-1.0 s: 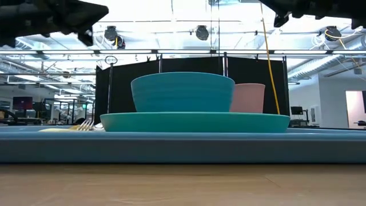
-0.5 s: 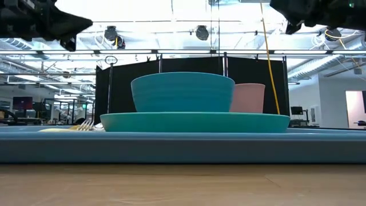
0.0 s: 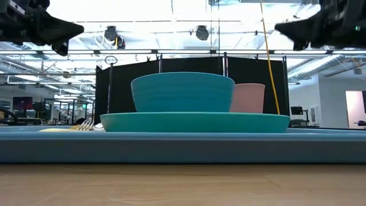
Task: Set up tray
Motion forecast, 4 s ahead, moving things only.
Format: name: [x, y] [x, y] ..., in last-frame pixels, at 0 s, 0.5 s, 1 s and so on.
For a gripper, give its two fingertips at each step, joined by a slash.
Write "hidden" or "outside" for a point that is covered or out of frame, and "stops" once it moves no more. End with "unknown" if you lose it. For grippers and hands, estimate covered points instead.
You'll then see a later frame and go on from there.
robot's left gripper: [84, 29]/[84, 29] [82, 41]/[82, 41] stops
robot's right gripper: [274, 27]/[274, 27] [272, 55]/[272, 55] stops

